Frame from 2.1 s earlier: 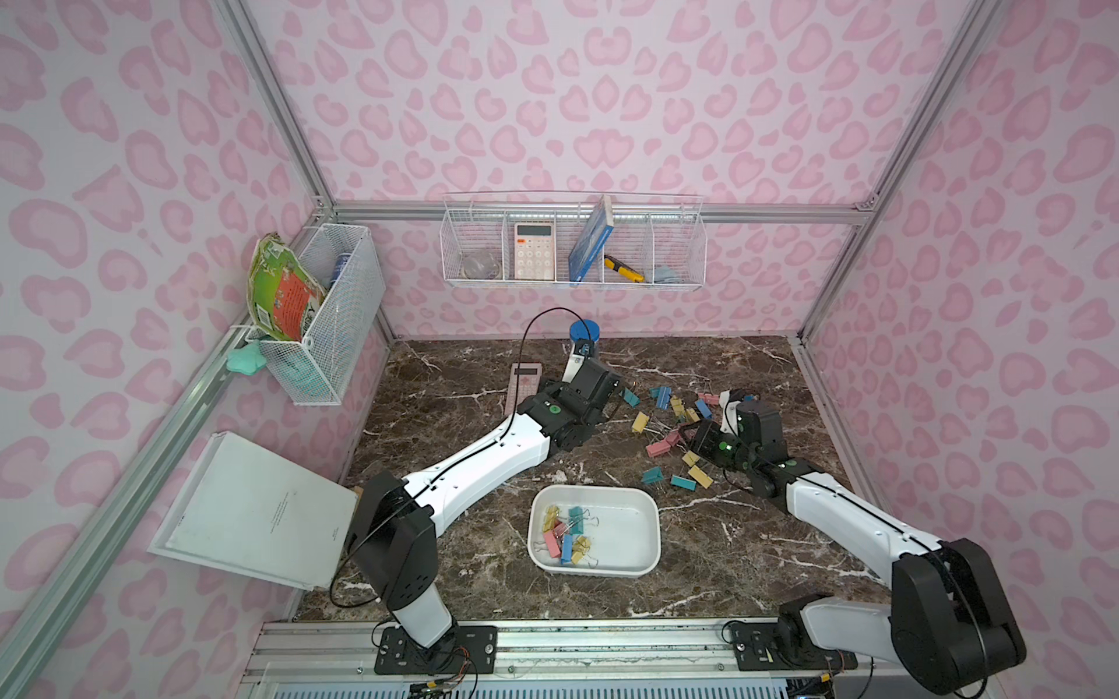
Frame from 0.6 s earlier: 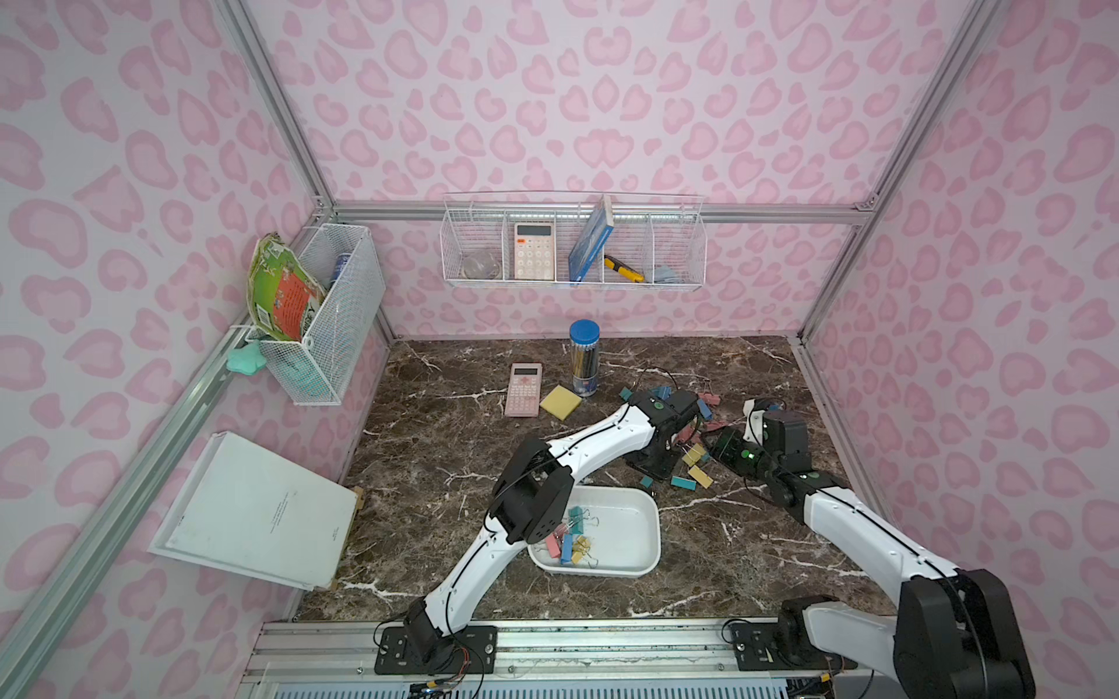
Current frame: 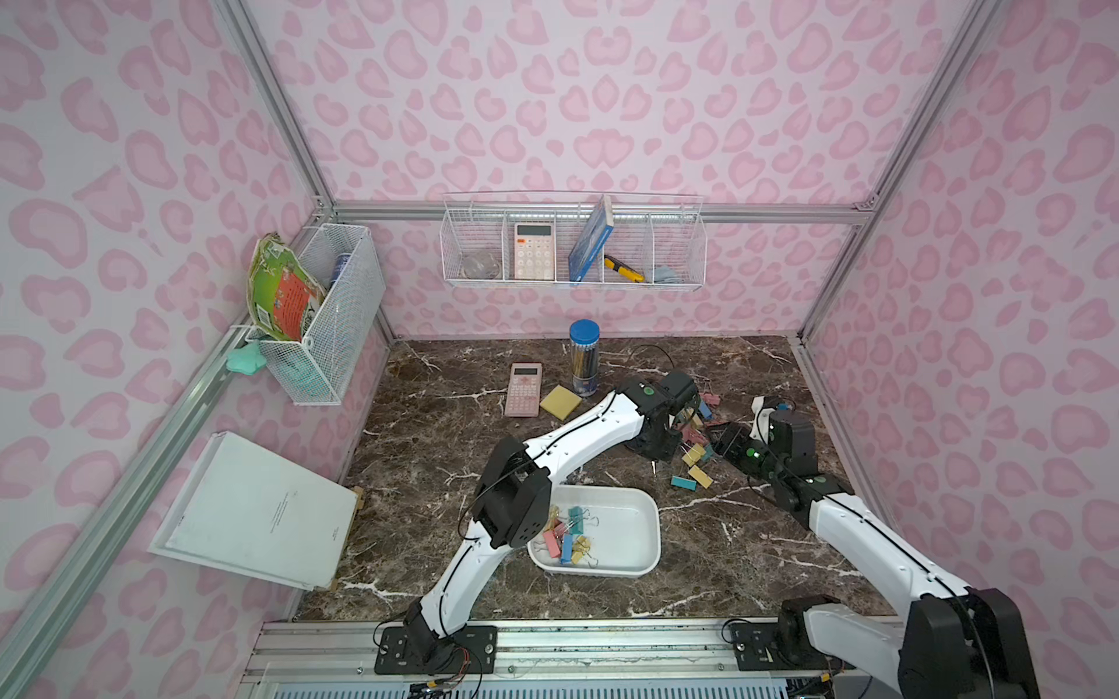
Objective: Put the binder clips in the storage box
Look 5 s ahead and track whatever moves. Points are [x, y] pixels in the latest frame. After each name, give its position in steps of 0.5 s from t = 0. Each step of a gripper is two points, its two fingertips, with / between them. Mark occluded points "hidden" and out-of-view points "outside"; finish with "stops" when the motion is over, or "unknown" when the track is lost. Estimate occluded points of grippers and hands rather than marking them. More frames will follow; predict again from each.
robot's left gripper: [658, 451]/[661, 452] [604, 464]/[607, 464] [554, 508]/[556, 509] [552, 501]/[568, 502] [532, 468]/[570, 466] [534, 471]/[576, 470] stops
robot's right gripper: [707, 429]/[721, 440] [705, 419]/[727, 434] [681, 417]/[705, 428] [685, 411]/[711, 422] [666, 418]/[695, 424] [666, 437]/[696, 438] [671, 443]/[704, 438] [671, 455]/[700, 447] [677, 459]/[699, 453] [683, 454]/[709, 451] [672, 457]/[698, 451]

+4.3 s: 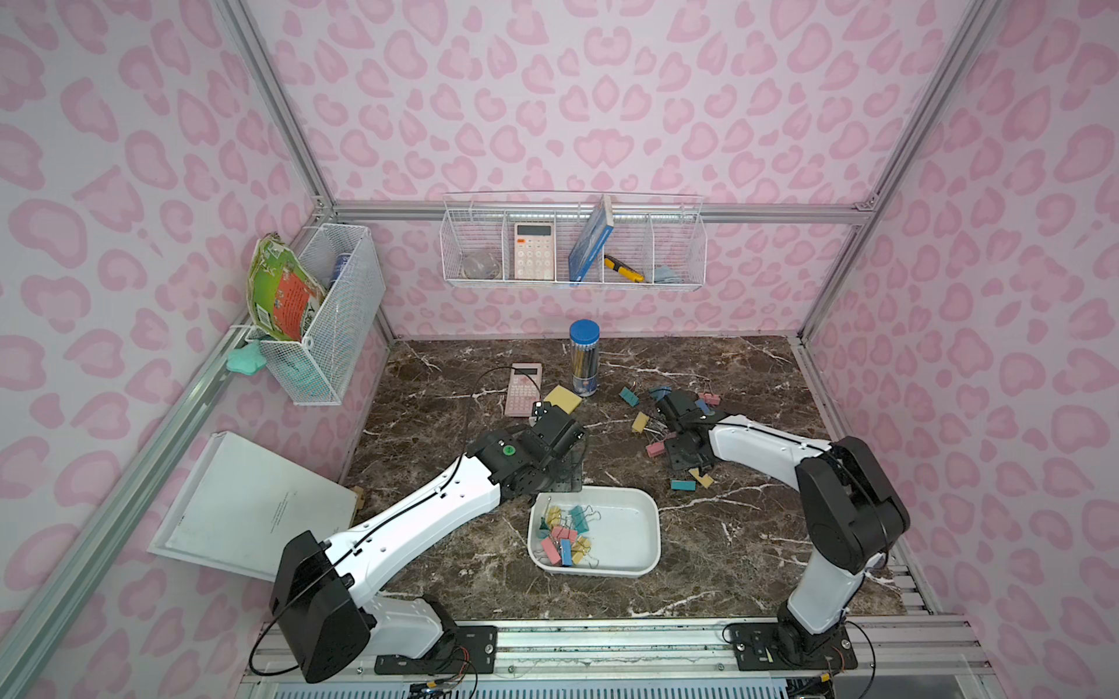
robot's left gripper: [534, 473]/[576, 472] [535, 473]/[577, 472] [537, 472]/[580, 471] [537, 471]/[580, 470] [528, 462]/[576, 459] [510, 441]/[554, 428] [526, 439]/[569, 428] [527, 442]/[570, 432] [527, 441]/[570, 432] [526, 441]/[568, 432] [512, 438]/[556, 425]
robot's right gripper: [679, 458]/[707, 451] [673, 457]/[700, 451] [672, 458]/[702, 451] [676, 456]/[697, 452] [662, 431]/[682, 428] [583, 543]/[601, 531] [660, 445]/[691, 450] [662, 470]/[697, 474] [662, 478]/[693, 481] [670, 474]/[692, 476] [634, 456]/[656, 453]

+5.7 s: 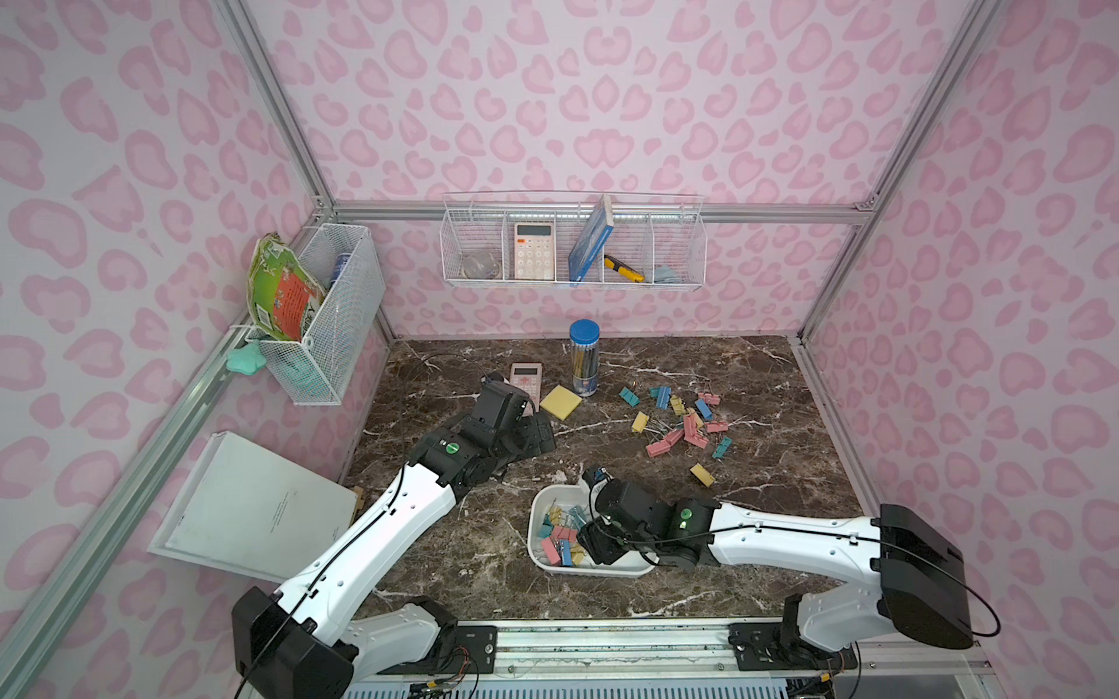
yellow binder clip: [703, 474] [703, 474] [703, 474] hidden hidden hidden hidden hidden hidden [607, 528] [607, 528]
robot's left gripper: [509, 440]/[552, 427] [517, 432]/[560, 421] [540, 436]/[583, 429] [545, 439]/[588, 433] [544, 439]/[587, 433] [541, 438]/[584, 432] [521, 436]/[563, 424] [521, 438]/[562, 426] [613, 410]/[652, 414] [647, 427]/[673, 446] [655, 437]/[671, 452]
robot's right gripper: [579, 537]/[602, 522] [660, 432]/[689, 436] [700, 433]/[731, 447] [691, 466]/[727, 487] [690, 470]/[718, 488] [705, 461]/[723, 475] [601, 519]/[620, 514] [576, 537]/[608, 521] [716, 431]/[739, 450] [739, 432]/[756, 451] [735, 431]/[751, 450]

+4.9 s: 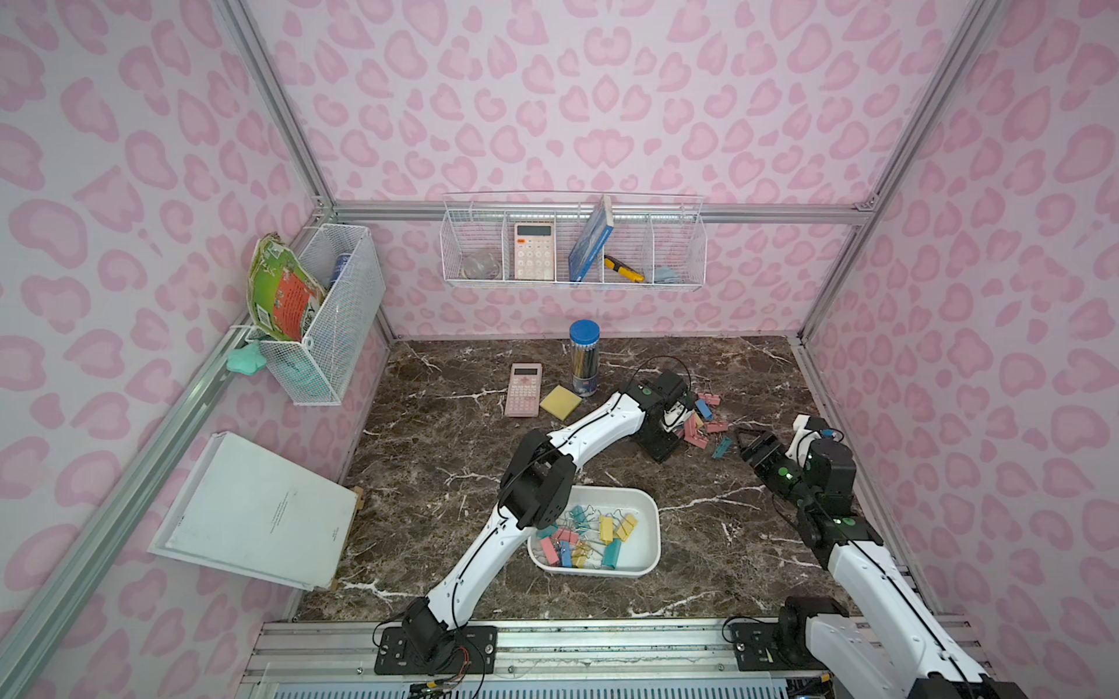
teal binder clip: [720, 447] [720, 447] [720, 447] [720, 447] hidden [720, 447] hidden hidden hidden [624, 527] [622, 555]
robot's left gripper: [653, 438]/[670, 454] [658, 439]/[666, 447] [673, 456]/[681, 463] [604, 486]/[615, 492] [628, 536]/[639, 544] [626, 516]/[650, 533] [576, 475]/[615, 483] [571, 478]/[612, 484] [549, 464]/[588, 460] [523, 459]/[557, 442] [531, 460]/[566, 447]
robot's right gripper: [736, 430]/[752, 450] [735, 427]/[751, 447] [736, 425]/[752, 445] [715, 420]/[731, 438] [693, 411]/[713, 426] [717, 412]/[744, 433] [718, 429]/[735, 440] [726, 444]/[729, 446] [702, 423]/[704, 424] [624, 528]/[627, 527] [643, 490]/[659, 488]

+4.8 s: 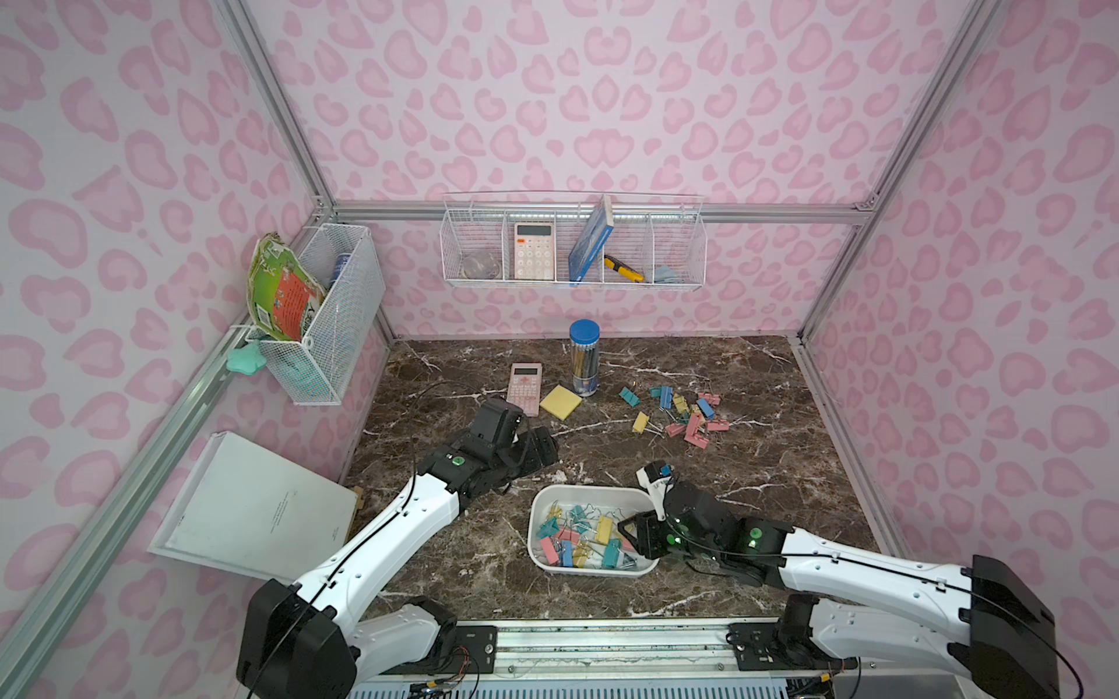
pink binder clip: [696, 439] [696, 439] hidden hidden [705, 451] [651, 491] [600, 533] [595, 548] stops
robot's left gripper: [523, 462]/[558, 445] [572, 456]/[610, 460] [584, 466]/[623, 476] [580, 463]/[620, 473] [577, 460]/[617, 468] [536, 441]/[571, 430] [524, 441]/[559, 426] [541, 436]/[575, 422] [589, 401]/[612, 391] [641, 397]/[661, 400] [637, 414]/[654, 423]
robot's right gripper: [619, 527]/[633, 523] [709, 414]/[725, 421] [685, 428]/[702, 426] [690, 437]/[698, 435] [702, 434]/[703, 433] [661, 440]/[662, 439] [604, 529]/[605, 528] [596, 524]/[608, 519] [698, 422]/[711, 431] stops

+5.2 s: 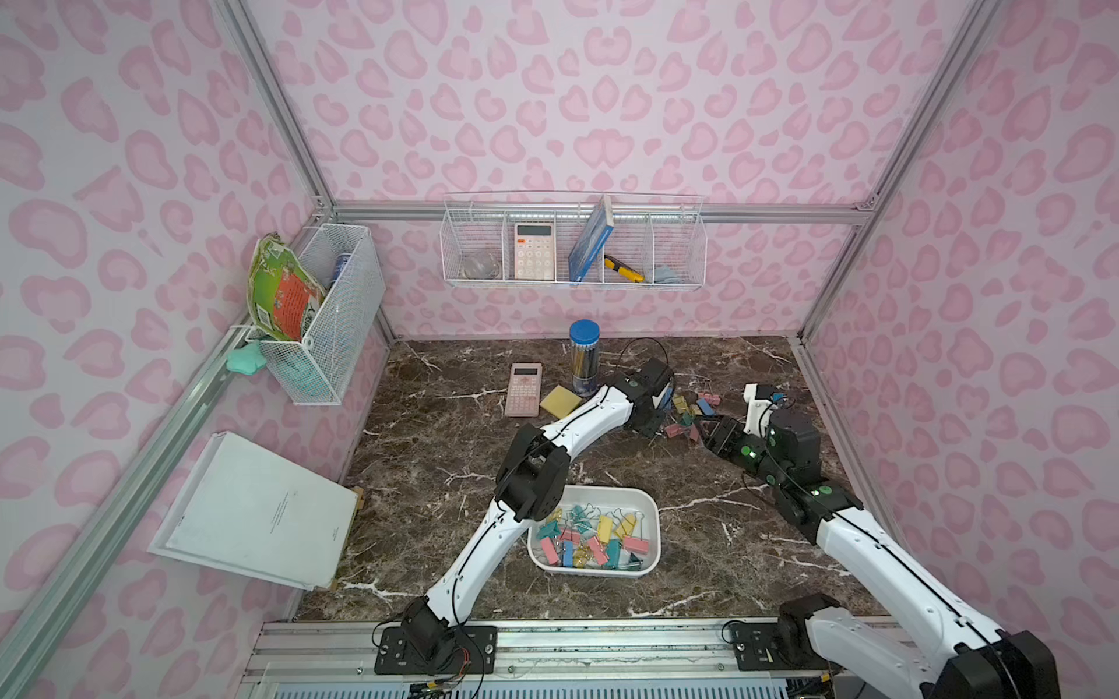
robot's left gripper: [639, 416]/[653, 424] [642, 419]/[651, 423] [645, 409]/[655, 411] [620, 470]/[631, 473] [614, 526]/[632, 533] [599, 487]/[636, 500] [566, 445]/[611, 446] [559, 442]/[603, 441] [559, 444]/[603, 443] [555, 441]/[599, 437] [541, 436]/[581, 427]
robot's right gripper: [695, 418]/[708, 425] [695, 416]/[708, 423] [709, 415]/[724, 426] [722, 410]/[738, 424] [716, 407]/[732, 420] [682, 398]/[702, 405] [645, 385]/[669, 389] [624, 376]/[647, 380] [628, 382]/[633, 383] [636, 374]/[637, 374] [646, 426]/[647, 426]

